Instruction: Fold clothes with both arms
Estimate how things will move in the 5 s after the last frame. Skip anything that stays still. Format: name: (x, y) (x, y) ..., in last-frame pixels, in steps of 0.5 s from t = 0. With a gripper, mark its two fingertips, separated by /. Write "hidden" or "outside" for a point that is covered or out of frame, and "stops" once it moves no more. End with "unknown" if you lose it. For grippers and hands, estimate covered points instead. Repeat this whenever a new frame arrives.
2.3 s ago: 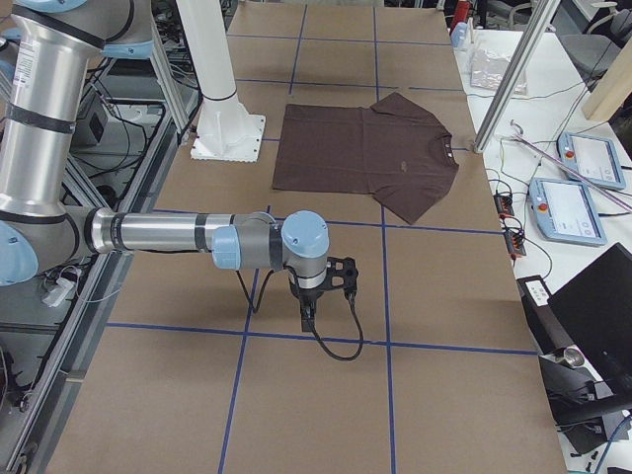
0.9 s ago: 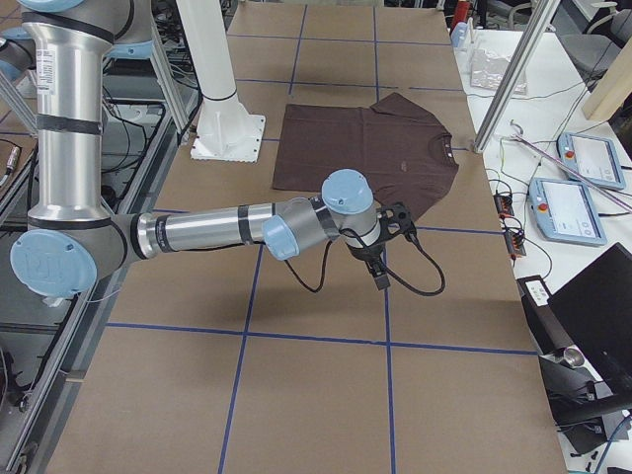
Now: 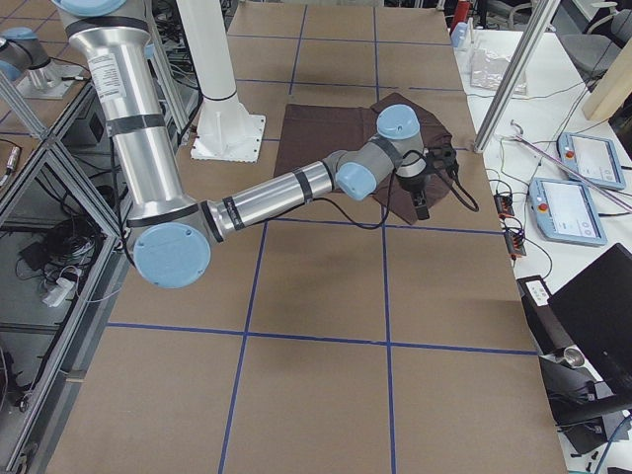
robot's right gripper: (419, 191)/(425, 217) (427, 188)/(430, 207) (417, 198)/(420, 215) (414, 208)/(416, 223) (412, 212)/(414, 226) (412, 213)/(413, 224) (416, 207)/(416, 207) (417, 179)/(417, 179) (408, 167)/(408, 169) (410, 154)/(410, 167) (418, 152)/(424, 170)

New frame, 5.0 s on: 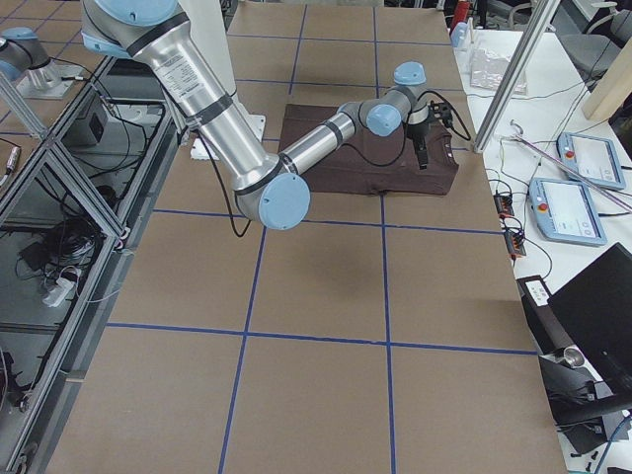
robot's left gripper: outside (390, 13)/(383, 21) (398, 50)/(396, 58) (398, 74)/(399, 80) (396, 86)/(397, 92) (395, 92)/(396, 98) (395, 93)/(396, 99) (395, 94)/(395, 99) (396, 97)/(396, 98) (397, 102)/(397, 102) (396, 112)/(396, 112)
robot's right gripper: (417, 151)/(423, 169) (419, 183)/(431, 207) (415, 204)/(428, 231) stops

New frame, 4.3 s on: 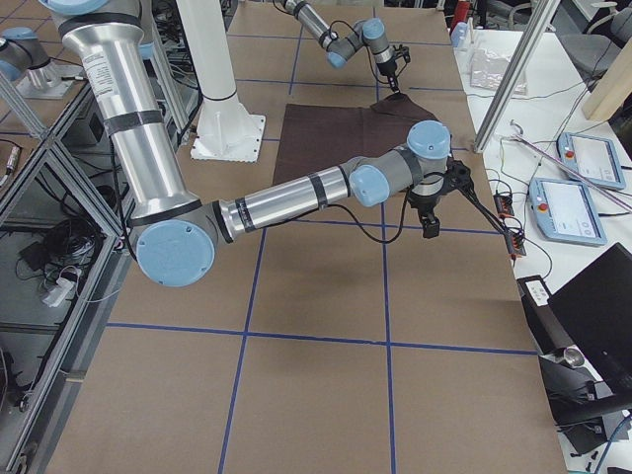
robot's left gripper: (398, 98)/(398, 98) (395, 108)/(395, 108) (397, 115)/(397, 116) (400, 118)/(400, 118) (397, 110)/(398, 118) (375, 94)/(374, 103) (339, 89)/(337, 96) (298, 96)/(298, 103) (287, 102)/(288, 107) (286, 104)/(287, 108) (287, 107)/(287, 111)
robot's right gripper: (415, 208)/(427, 235) (415, 207)/(427, 235) (415, 207)/(427, 234) (415, 207)/(427, 235) (413, 201)/(424, 228) (382, 161)/(386, 185) (331, 145)/(328, 166) (301, 143)/(295, 162) stops

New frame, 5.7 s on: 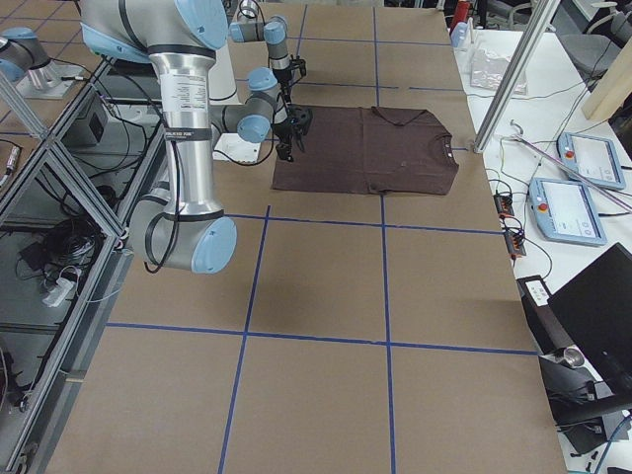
robot's right gripper: (298, 141)/(292, 161) (298, 141)/(292, 161) (298, 141)/(292, 161) (298, 141)/(292, 161) (298, 141)/(292, 161) (297, 152)/(291, 166) (291, 168)/(286, 179) (284, 178)/(278, 189) (278, 182)/(273, 192) stops

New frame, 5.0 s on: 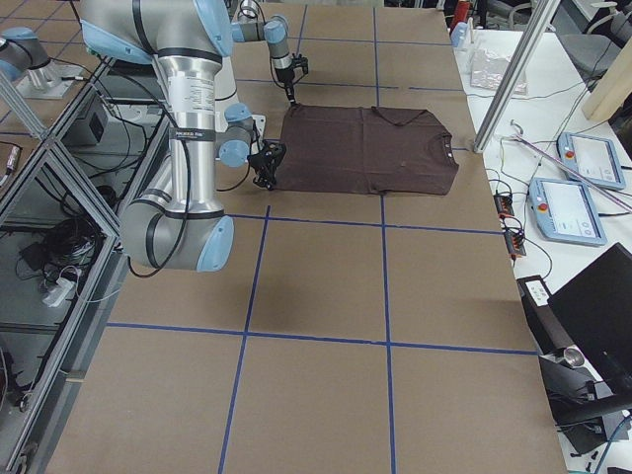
dark brown T-shirt: (363, 151) (363, 151) (363, 151) (358, 145) (353, 141) (348, 140) (350, 140) (358, 142) (363, 143) stops
robot's left gripper: (294, 107)/(294, 107) (294, 107)/(294, 107) (294, 107)/(294, 107) (290, 95)/(290, 95) (275, 59)/(275, 59) (289, 57)/(289, 57) (323, 52)/(323, 52) (352, 67)/(352, 67) (373, 88)/(373, 88) (380, 97)/(380, 97) (382, 101)/(382, 102)
robot's right gripper: (274, 184)/(271, 191) (274, 185)/(272, 190) (273, 186)/(273, 186) (274, 166)/(274, 166) (258, 131)/(258, 131) (273, 125)/(273, 125) (318, 122)/(318, 123) (356, 137)/(356, 138) (384, 159)/(384, 159) (395, 172)/(395, 172) (396, 179)/(396, 179)

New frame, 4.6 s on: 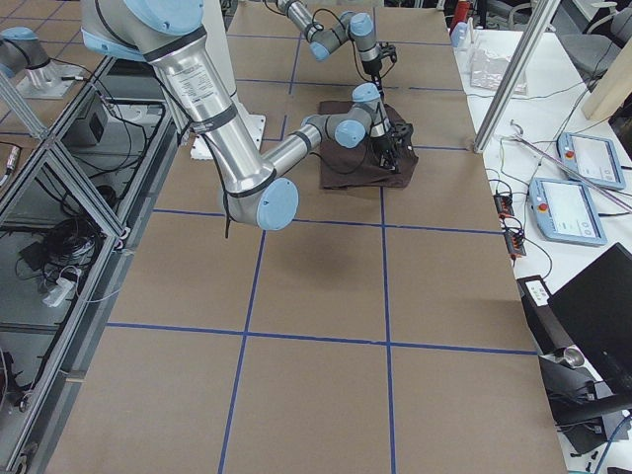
dark brown T-shirt: (366, 145) (367, 145) (367, 145) (367, 145) (367, 145) (367, 145) (369, 143) (373, 138) (378, 132) (383, 127) (392, 123)
robot's left gripper: (380, 97)/(380, 97) (383, 102)/(383, 102) (384, 101)/(384, 101) (379, 87)/(377, 96) (350, 83)/(350, 91) (331, 99)/(332, 104) (323, 105)/(324, 109) (323, 107)/(323, 107) (346, 94)/(346, 94) (393, 87)/(393, 87) (422, 86)/(422, 86)
robot's right gripper: (395, 172)/(395, 173) (396, 179)/(396, 179) (396, 181)/(395, 183) (396, 168)/(393, 181) (394, 158)/(392, 176) (393, 158)/(391, 176) (393, 160)/(391, 178) (392, 161)/(390, 178) (392, 161)/(390, 179) (392, 160)/(390, 178) (391, 155)/(388, 173)

